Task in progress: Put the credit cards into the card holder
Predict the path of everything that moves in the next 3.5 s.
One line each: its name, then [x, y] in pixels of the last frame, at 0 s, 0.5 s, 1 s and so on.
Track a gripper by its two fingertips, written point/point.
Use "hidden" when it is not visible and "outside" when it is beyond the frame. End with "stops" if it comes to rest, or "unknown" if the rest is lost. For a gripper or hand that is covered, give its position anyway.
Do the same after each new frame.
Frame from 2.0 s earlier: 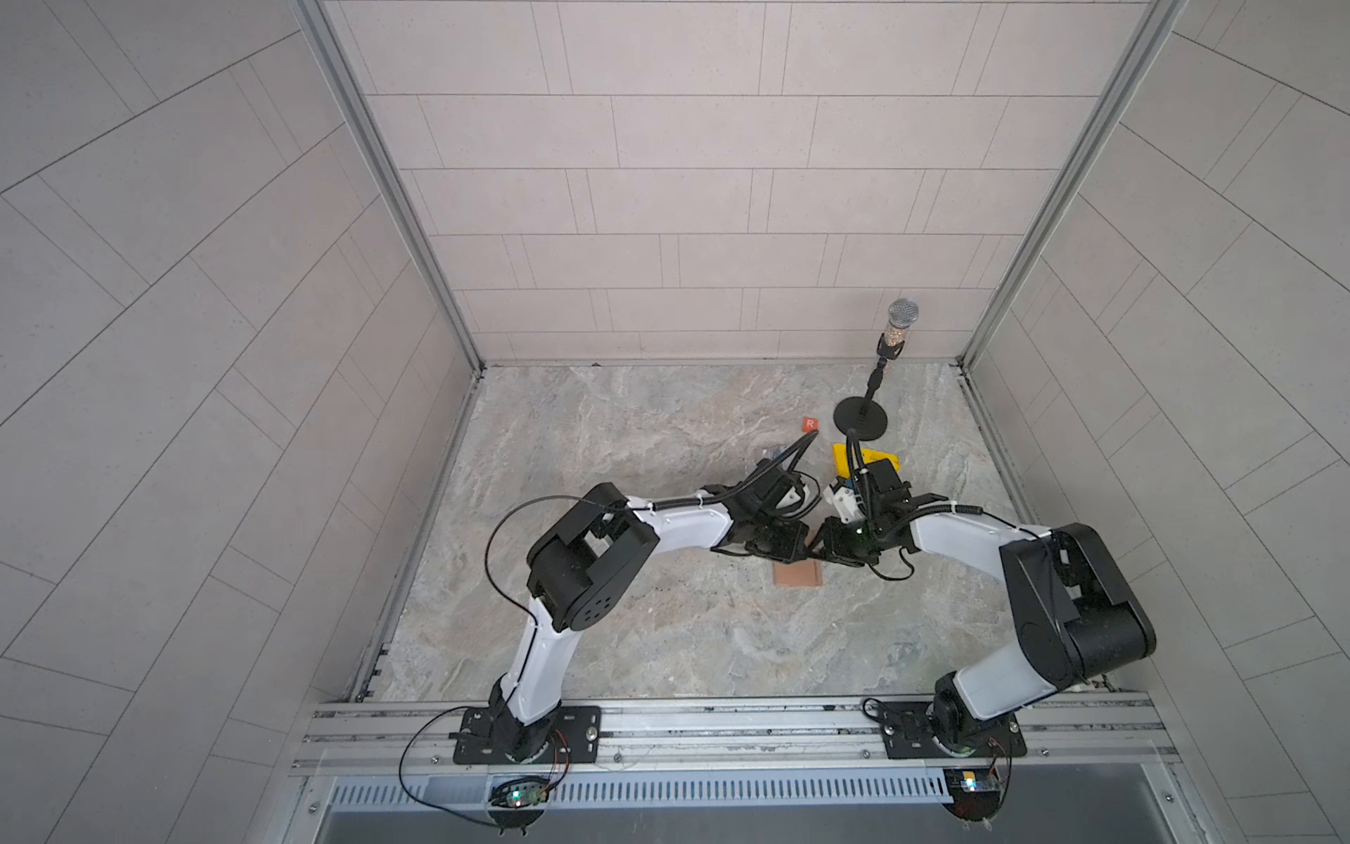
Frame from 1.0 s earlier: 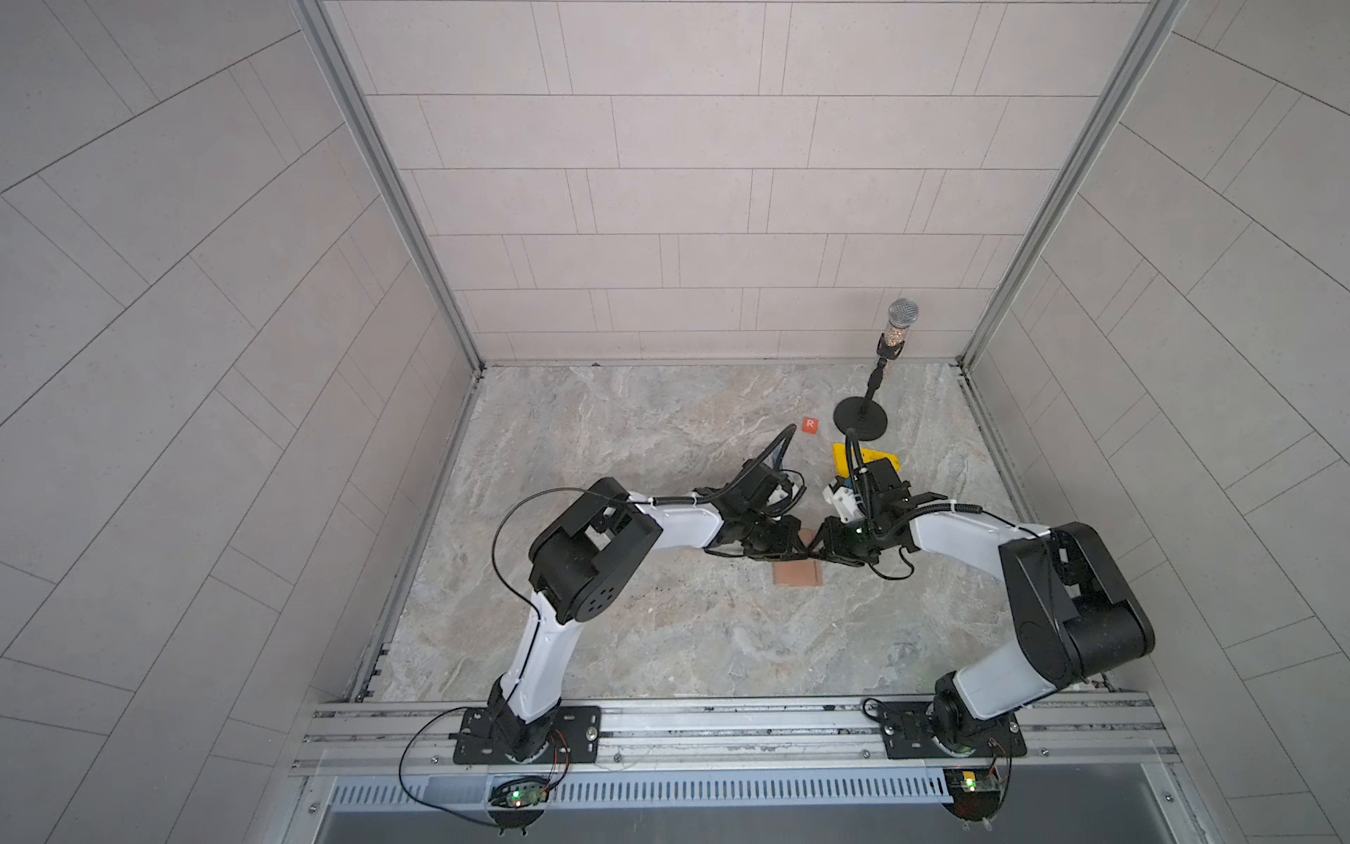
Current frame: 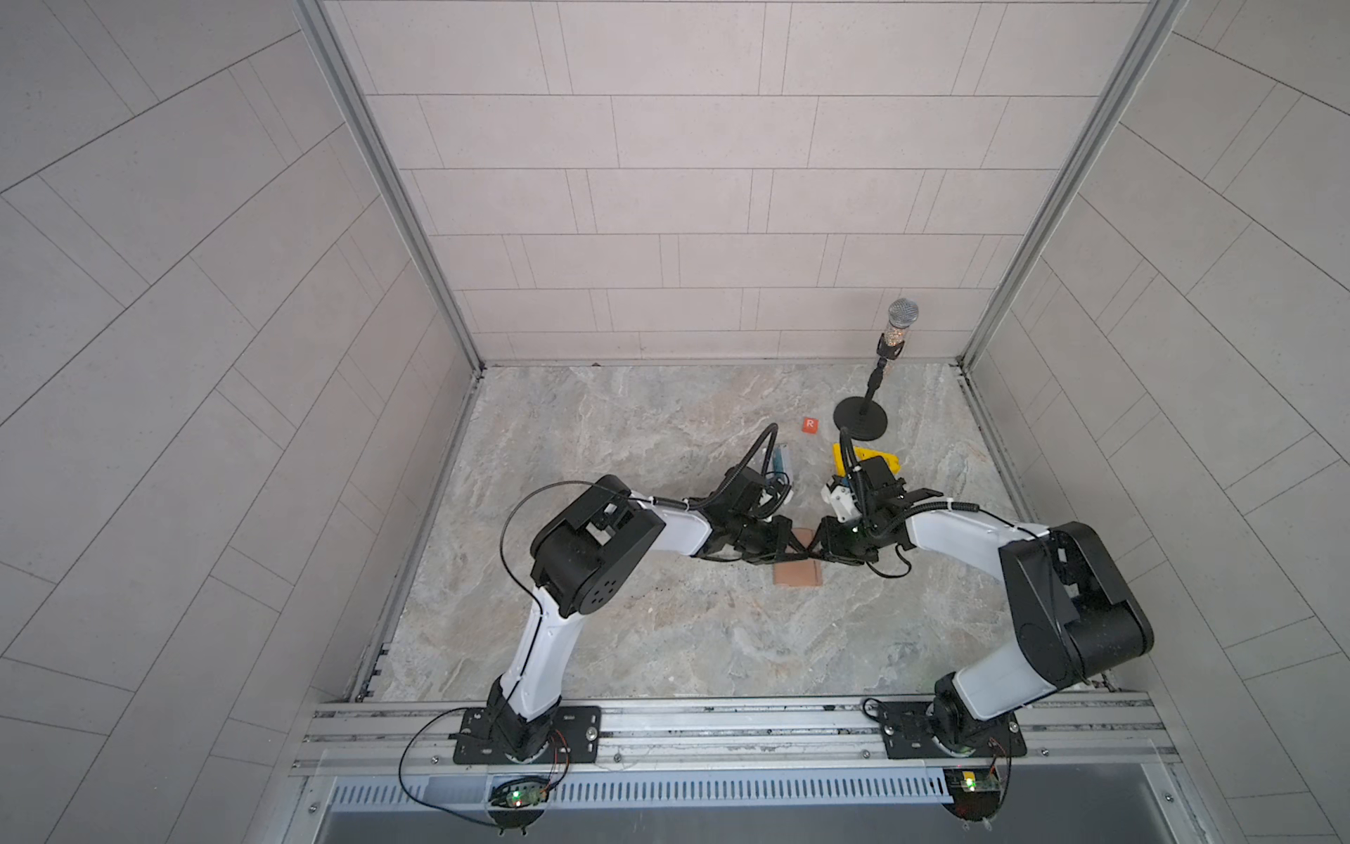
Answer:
left gripper: [806, 557]/[808, 551] [792, 543]/[795, 534] [779, 528]/[783, 518] [693, 487]/[699, 473] [633, 476]/[633, 463] [602, 479]/[604, 468] [587, 480]/[591, 470] [584, 481]/[588, 471]
right gripper: [806, 549]/[810, 557] [816, 541]/[822, 550] [827, 533]/[833, 544] [876, 511]/[889, 516] [893, 506]/[914, 506] [894, 499]/[917, 499] [885, 497]/[908, 497] [880, 497]/[903, 497]

